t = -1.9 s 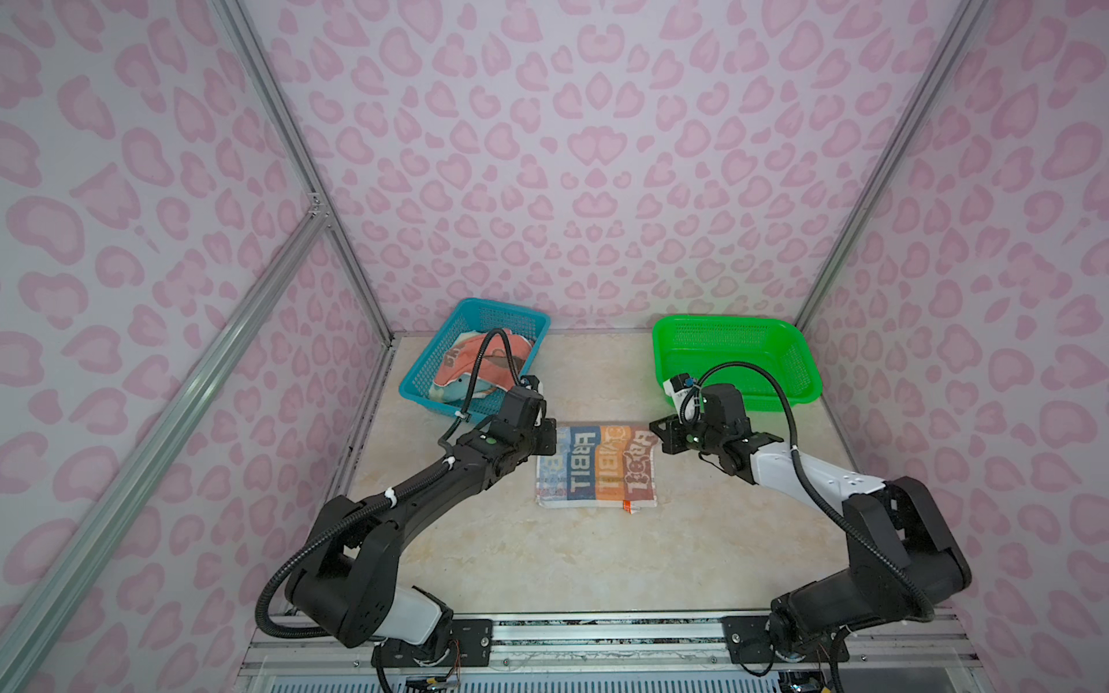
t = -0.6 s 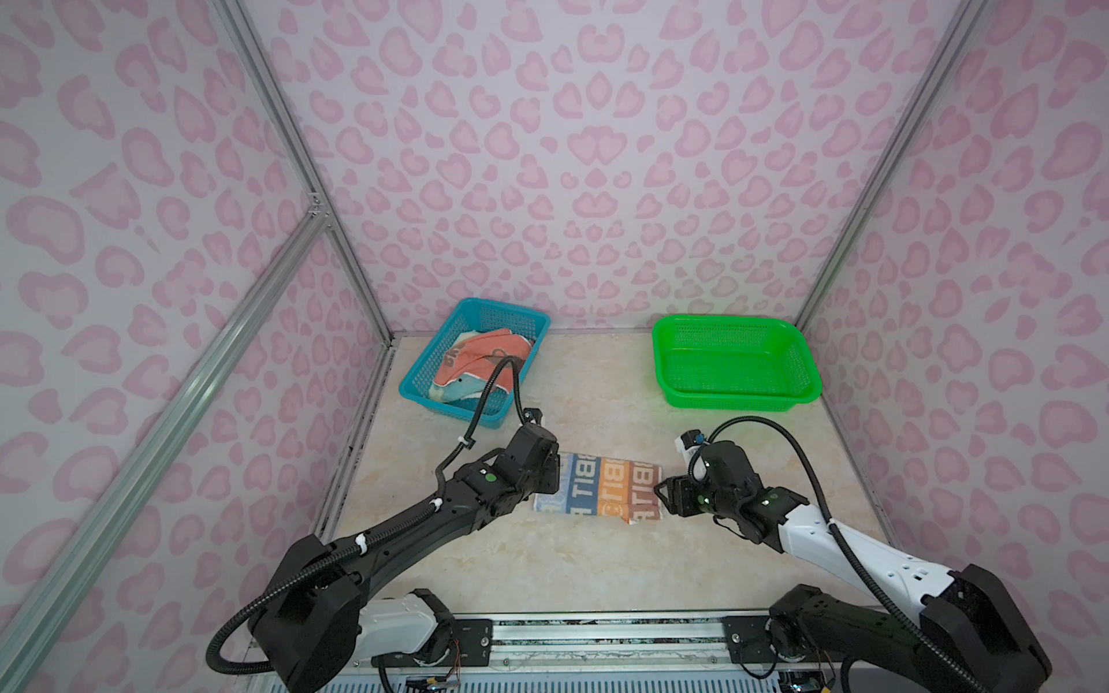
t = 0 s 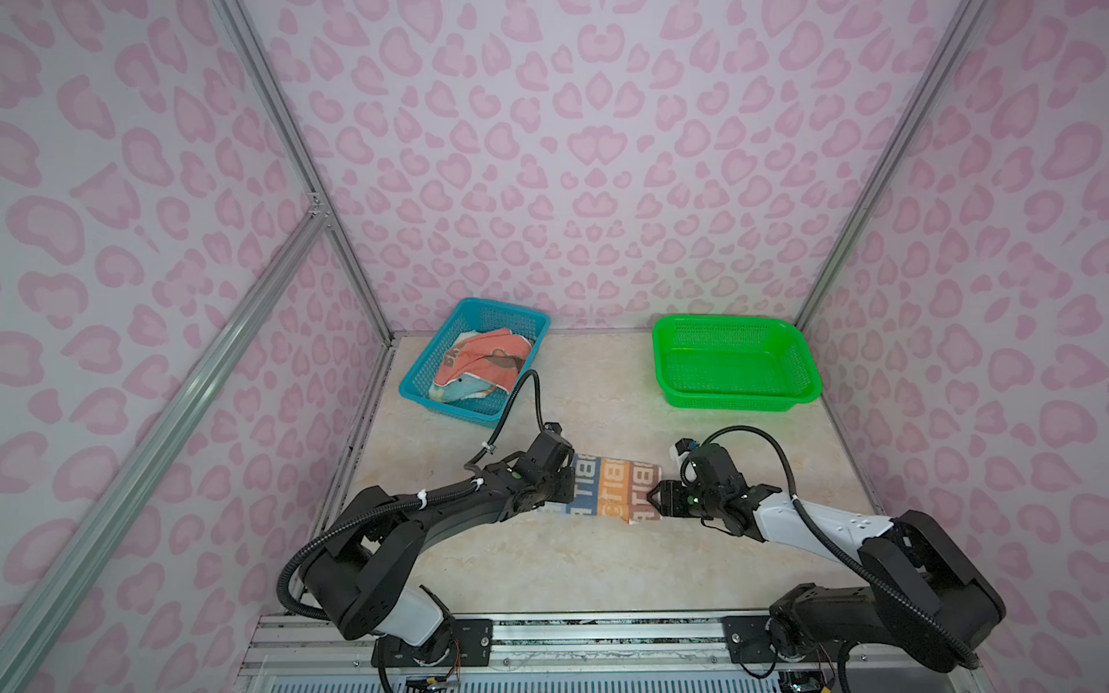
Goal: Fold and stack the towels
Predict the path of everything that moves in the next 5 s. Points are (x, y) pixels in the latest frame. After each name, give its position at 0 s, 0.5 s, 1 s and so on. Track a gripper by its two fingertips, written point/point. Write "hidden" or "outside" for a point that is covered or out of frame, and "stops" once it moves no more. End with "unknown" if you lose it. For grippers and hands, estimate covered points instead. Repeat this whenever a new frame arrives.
striped lettered towel: (598, 487) (598, 485) (594, 475) (590, 424) (635, 364) (675, 361) (710, 372) (719, 375) stops
robot's left gripper: (554, 480)/(574, 482) (555, 486)/(574, 488) (553, 482)/(579, 485) (533, 460)/(575, 463) (524, 461)/(567, 465) (525, 460)/(568, 464) (525, 459)/(568, 464) (523, 460)/(567, 464) (522, 458)/(566, 461) (507, 435)/(550, 432) (472, 389)/(513, 377)
robot's right gripper: (648, 497)/(668, 499) (637, 490)/(648, 491) (627, 475)/(628, 475) (622, 405)/(623, 404) (657, 336)/(658, 336) (721, 341)/(722, 341) (746, 366)/(747, 366) (747, 361)/(774, 362) (728, 357)/(758, 355) (646, 389)/(672, 376) (607, 438)/(628, 421)

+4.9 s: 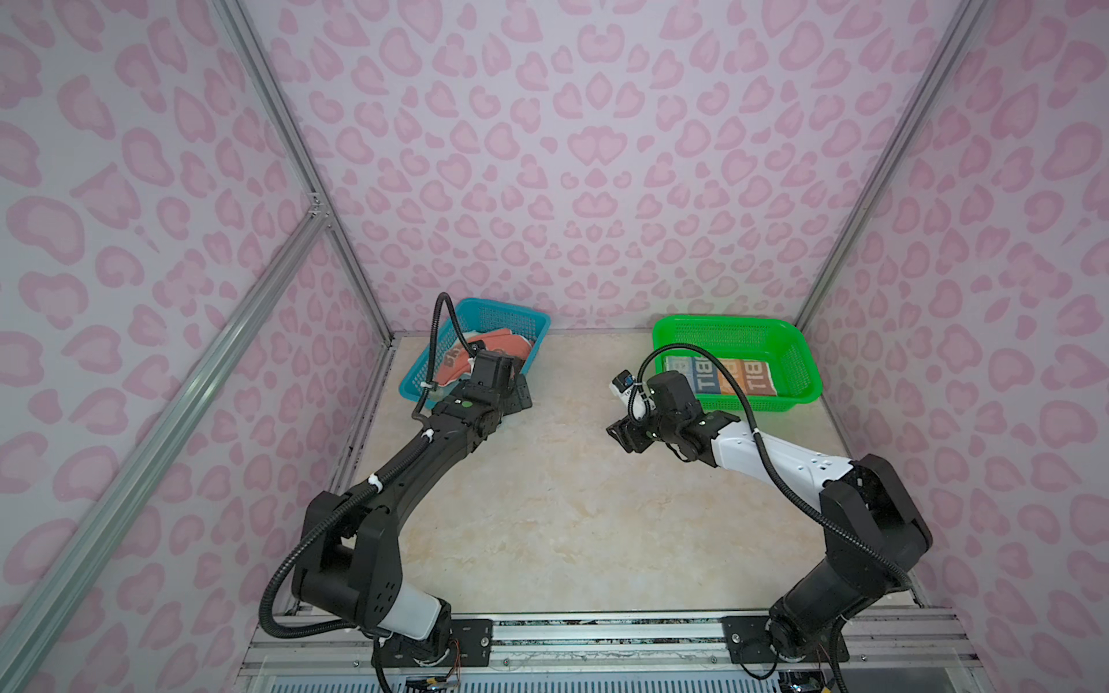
orange and brown bear towel: (482, 359) (482, 359) (482, 359) (483, 359) (485, 359) (494, 357) (497, 340) (565, 348) (601, 426) (612, 468) (597, 467)
robot's left gripper: (476, 397)/(518, 386) (461, 376)/(495, 362) (454, 380)/(482, 365) (458, 371)/(474, 360) (468, 362)/(469, 361) (476, 343)/(477, 342) (486, 306)/(487, 305) (552, 316)/(554, 316) (621, 396)/(623, 396) (582, 425)/(583, 425) (554, 429)/(584, 425)
robot's right gripper: (608, 431)/(629, 413) (616, 455)/(637, 438) (614, 463)/(635, 447) (611, 465)/(632, 450) (609, 466)/(630, 452) (607, 466)/(628, 452) (607, 465)/(628, 451) (621, 454)/(644, 441) (693, 431)/(726, 424) (662, 447)/(689, 432) (628, 479)/(648, 460)

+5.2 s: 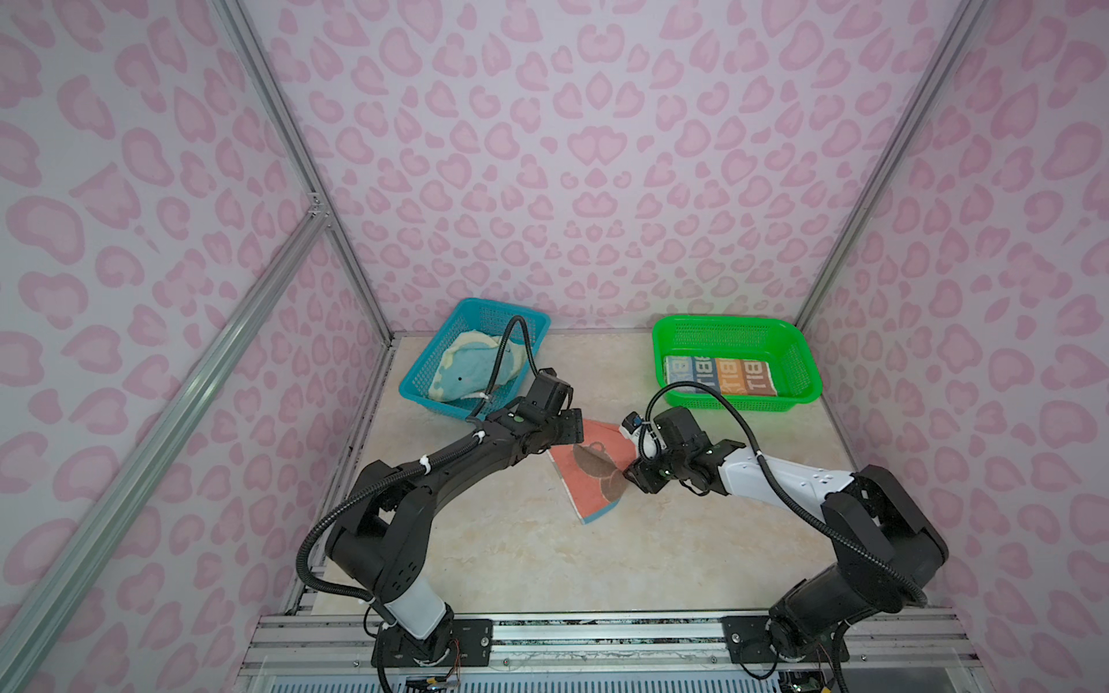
orange and brown bear towel: (593, 468) (595, 462) (601, 450) (601, 450) (601, 450) (604, 449) (607, 445) (602, 440) stops
robot's left gripper: (551, 427)/(581, 425) (557, 441)/(587, 451) (578, 482)/(600, 502) (573, 504)/(592, 523) (586, 512)/(591, 518) (586, 510)/(587, 512) (591, 441)/(593, 442) (585, 418)/(587, 419) (570, 408)/(572, 409) stops
robot's right gripper: (625, 474)/(640, 461) (633, 439)/(634, 438) (642, 433)/(657, 429) (660, 424)/(677, 417) (666, 428)/(682, 422) (667, 434)/(684, 427) (658, 448)/(674, 432) (633, 455)/(645, 439) (642, 453)/(650, 444) (636, 462)/(644, 454) (600, 478)/(614, 463)

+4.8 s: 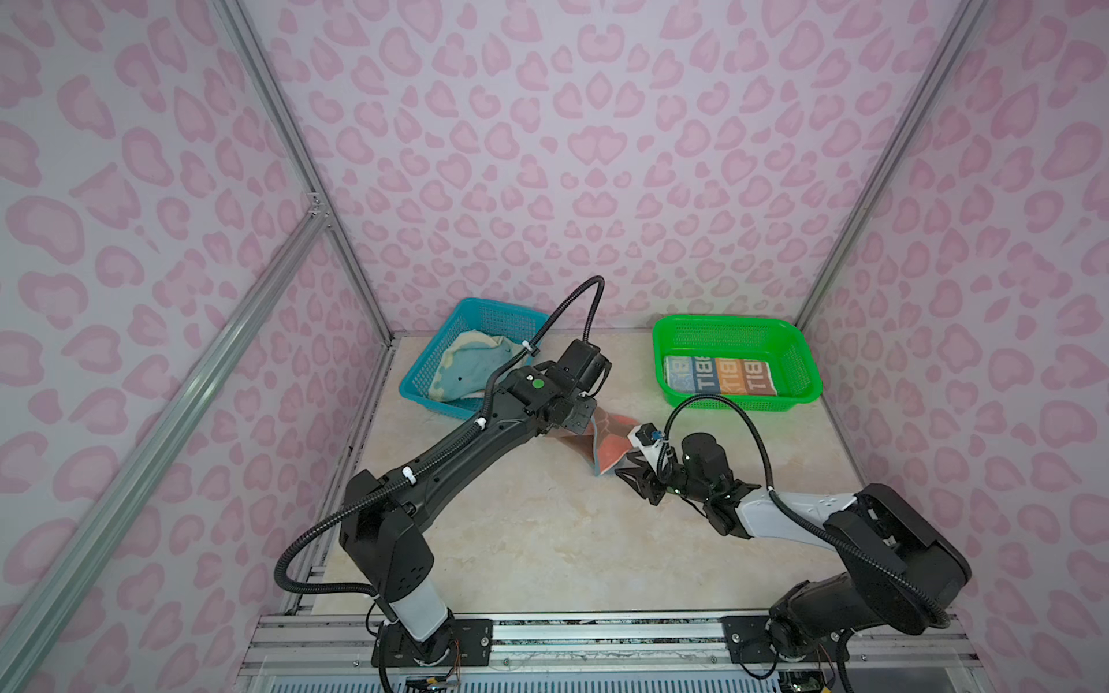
orange and brown bear towel: (598, 437) (598, 437) (598, 437) (598, 437) (598, 436) (601, 425) (606, 408) (611, 391) (607, 410) (603, 432) (600, 439)
robot's left gripper: (568, 405)/(570, 406) (570, 405)/(572, 406) (570, 405)/(572, 406) (571, 404)/(572, 404) (573, 403)/(574, 404) (572, 402)/(573, 403) (576, 384)/(578, 384) (568, 329)/(570, 330) (553, 331)/(556, 332) (535, 351)/(537, 352) (552, 337)/(554, 337)
robot's right gripper: (615, 471)/(626, 457) (591, 475)/(609, 460) (597, 460)/(615, 451) (608, 456)/(616, 453) (597, 457)/(606, 452) (605, 452)/(606, 452) (631, 388)/(632, 387) (672, 339)/(674, 338) (687, 342)/(688, 341) (681, 353)/(682, 352) (665, 345)/(666, 344)

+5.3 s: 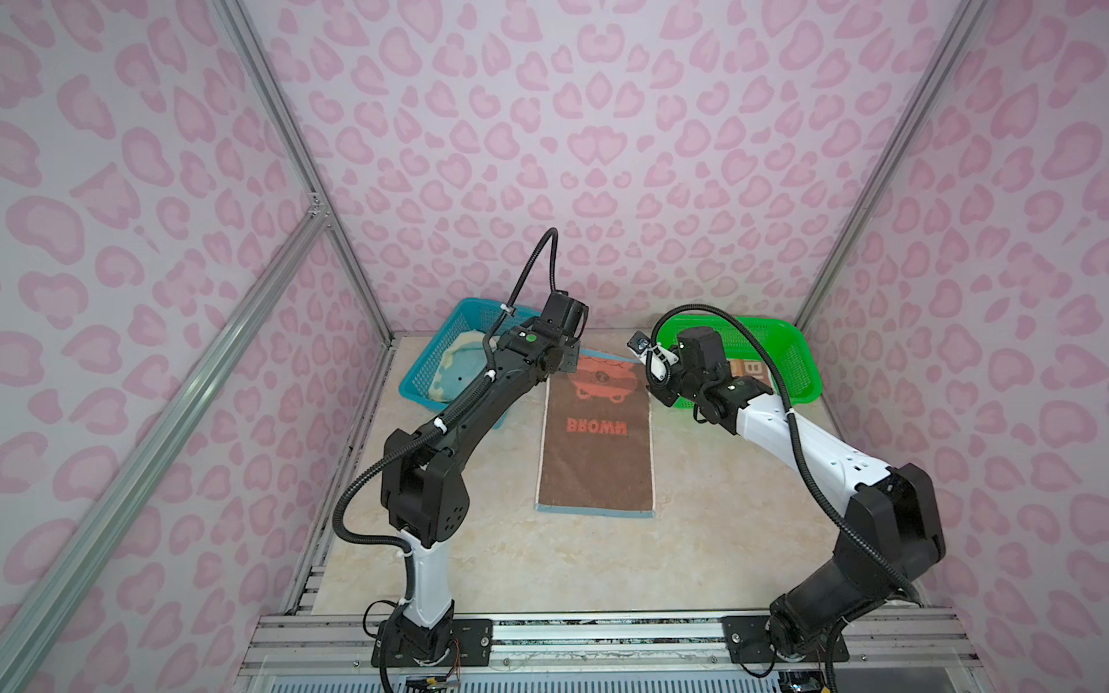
orange and brown bear towel: (596, 437) (596, 444) (596, 455) stops
robot's left gripper: (552, 350)/(554, 350) (551, 366)/(552, 366) (549, 406)/(550, 406) (547, 443)/(549, 444) (548, 474)/(550, 475) (537, 489)/(551, 492) (516, 484)/(541, 488) (527, 427)/(559, 428) (540, 407)/(567, 408) (540, 410)/(565, 412) (547, 414)/(566, 415)
robot's right gripper: (649, 366)/(650, 365) (648, 381)/(648, 380) (647, 427)/(648, 426) (642, 472)/(643, 471) (635, 506)/(635, 504) (633, 528)/(635, 513) (636, 508)/(643, 491) (650, 439)/(667, 434) (650, 428)/(665, 426) stops

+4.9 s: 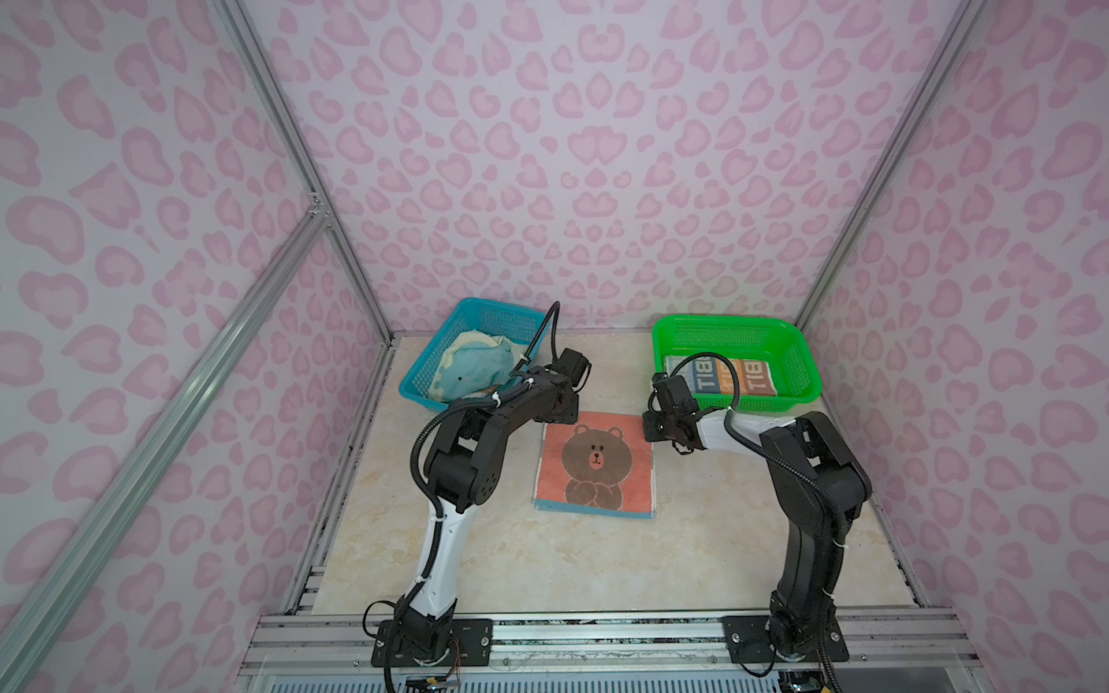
orange and brown bear towel: (596, 463) (594, 461) (596, 482) (601, 490) (600, 490) (594, 485) (594, 484) (598, 482) (597, 481) (593, 477) (595, 461)
robot's left gripper: (546, 415)/(565, 417) (545, 416)/(566, 417) (542, 435)/(564, 435) (539, 438)/(565, 440) (545, 440)/(566, 441) (555, 437)/(564, 437) (560, 432)/(562, 432) (554, 430)/(566, 431) (543, 429)/(559, 429) (552, 425)/(553, 425) (553, 409)/(554, 409)

